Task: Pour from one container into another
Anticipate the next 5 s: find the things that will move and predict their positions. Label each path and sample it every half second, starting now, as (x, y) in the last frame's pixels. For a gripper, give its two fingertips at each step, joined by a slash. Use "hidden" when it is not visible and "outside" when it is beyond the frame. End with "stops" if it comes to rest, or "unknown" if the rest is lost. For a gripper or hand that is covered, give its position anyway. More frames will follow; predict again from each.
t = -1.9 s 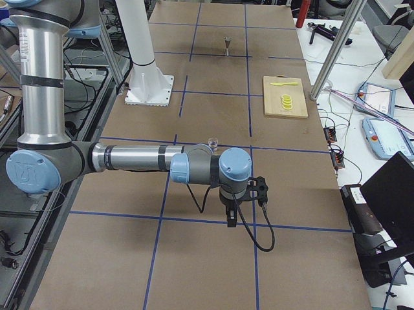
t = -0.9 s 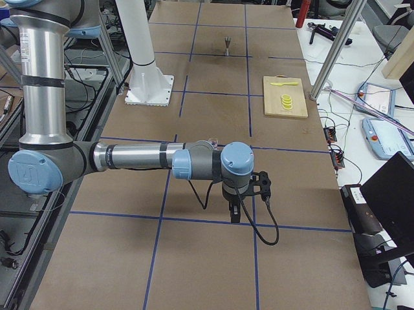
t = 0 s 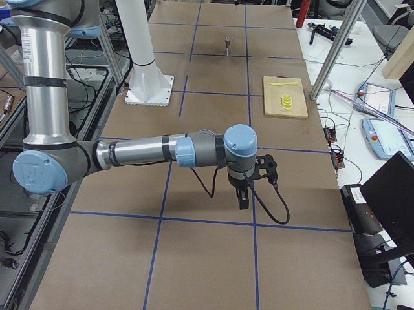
robot's left gripper: (240, 4)/(235, 10) (227, 14)/(224, 18) (219, 24)/(218, 29) (212, 35)/(212, 41) (214, 43)/(215, 49) (218, 46)/(219, 52) (220, 48)/(221, 54) (223, 46)/(225, 53) (226, 47)/(228, 53) (227, 49)/(229, 54) (229, 50)/(229, 52)
robot's right gripper: (239, 182)/(243, 205) (240, 176)/(245, 199) (241, 170)/(246, 193) (241, 161)/(244, 183) (236, 139)/(237, 159) (230, 125)/(229, 142) (224, 119)/(222, 136) (218, 119)/(217, 135) (214, 120)/(213, 136) (211, 120)/(210, 135) (209, 119)/(209, 135)

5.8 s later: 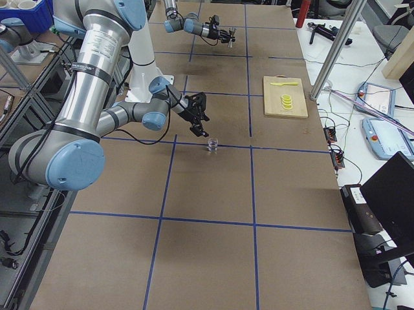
small clear glass cup: (213, 145) (213, 145) (213, 145) (213, 145) (213, 145) (213, 145) (213, 144) (216, 136) (220, 123) (224, 110) (227, 100)
steel jigger: (231, 37) (231, 39) (230, 41) (230, 42) (230, 42) (230, 43) (230, 44) (229, 48) (227, 54) (224, 60) (223, 67)
robot's left gripper: (233, 43)/(233, 44) (233, 44)/(233, 45) (232, 46)/(232, 48) (232, 47)/(232, 49) (232, 48)/(232, 50) (232, 49)/(232, 51) (232, 49)/(232, 51) (232, 50)/(232, 51) (233, 54)/(233, 56) (229, 65)/(228, 67) (222, 74)/(220, 76)
robot's right gripper: (209, 122)/(208, 136) (211, 128)/(211, 142) (212, 130)/(213, 144) (212, 135)/(213, 149) (213, 138)/(213, 151) (213, 141)/(214, 153) (214, 142)/(214, 151) (215, 137)/(216, 144) (217, 124)/(218, 131) (224, 110)/(226, 115) (227, 100)/(232, 104)

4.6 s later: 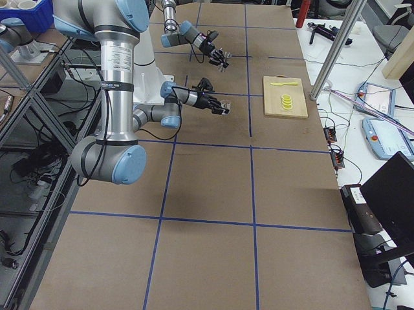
small clear glass cup: (225, 107) (227, 98) (229, 89) (231, 81) (229, 77) (229, 74) stops
steel jigger: (224, 62) (222, 68) (221, 75) (219, 80) stops
robot's left gripper: (227, 68)/(226, 70) (221, 76)/(219, 77) (221, 84)/(219, 86) (223, 88)/(220, 89) stops
robot's right gripper: (225, 107)/(228, 112) (227, 98)/(232, 102) (227, 88)/(233, 92) (229, 81)/(236, 84) (228, 76)/(235, 78) (223, 76)/(230, 77) (223, 78)/(230, 78) (225, 77)/(232, 77) (228, 76)/(235, 75) (229, 76)/(236, 74) (229, 75)/(235, 71)

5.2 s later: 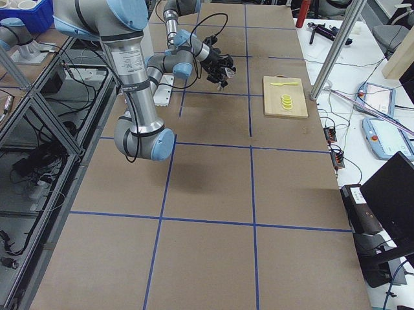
small clear glass cup: (230, 72) (231, 72) (231, 72) (231, 73) (231, 74) (231, 76) (227, 93) (223, 110) (222, 123) (222, 134) (224, 141)
steel jigger: (221, 82) (221, 82) (221, 82) (223, 80) (225, 79) (227, 76) (233, 63) (237, 50) (237, 42) (237, 35) (237, 34)
robot's left gripper: (225, 88)/(223, 90) (225, 88)/(223, 90) (226, 88)/(223, 90) (226, 88)/(223, 89) (227, 86)/(225, 87) (233, 81)/(231, 83) (238, 69)/(236, 71) (239, 58)/(237, 60) (237, 48)/(236, 50) (238, 40)/(238, 42) (238, 40)/(238, 41)
robot's right gripper: (229, 75)/(235, 71) (230, 76)/(237, 71) (229, 76)/(236, 70) (229, 74)/(235, 70) (229, 73)/(235, 71) (228, 79)/(234, 79) (226, 88)/(230, 92) (224, 109)/(226, 115) (222, 125)/(222, 133) (224, 134)/(223, 142) (226, 141)/(225, 149)

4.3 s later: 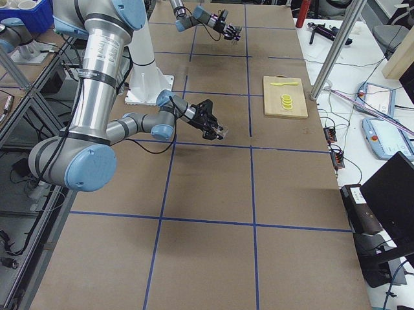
small clear glass cup: (222, 132) (224, 140) (224, 140) (223, 140) (223, 139) (222, 139) (221, 139) (220, 140) (218, 142) (217, 144) (216, 146)
steel jigger: (236, 36) (238, 34) (235, 37) (231, 41) (227, 44) stops
robot's left gripper: (238, 42)/(237, 44) (239, 39)/(239, 40) (234, 43)/(234, 44) (230, 48)/(230, 49) (228, 50)/(228, 52) (228, 50)/(228, 52) (228, 51)/(228, 52) (228, 50)/(227, 54) (225, 47)/(224, 54) (221, 45)/(219, 51) (217, 43)/(214, 50)
robot's right gripper: (223, 131)/(222, 138) (225, 140)/(225, 148) (226, 141)/(225, 149) (226, 140)/(225, 147) (225, 139)/(224, 147) (224, 138)/(223, 146) (224, 138)/(223, 145) (222, 139)/(222, 147) (221, 142)/(221, 149) (220, 144)/(219, 152) (218, 143)/(217, 151)

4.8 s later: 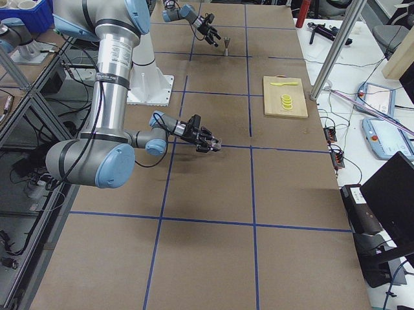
robot's left gripper: (219, 44)/(216, 51) (215, 44)/(212, 50) (214, 43)/(211, 49) (211, 41)/(207, 46) (209, 41)/(204, 46) (206, 36)/(200, 41) (204, 34)/(199, 38) (204, 34)/(199, 37) (209, 27)/(203, 31) (225, 12)/(218, 17) (239, 0)/(233, 5)
robot's right gripper: (219, 144)/(218, 151) (217, 144)/(217, 151) (216, 148)/(216, 155) (216, 148)/(215, 156) (214, 145)/(213, 158) (209, 147)/(208, 161) (197, 144)/(196, 158) (178, 129)/(175, 143) (183, 113)/(181, 126) (200, 104)/(201, 115) (213, 109)/(217, 122)

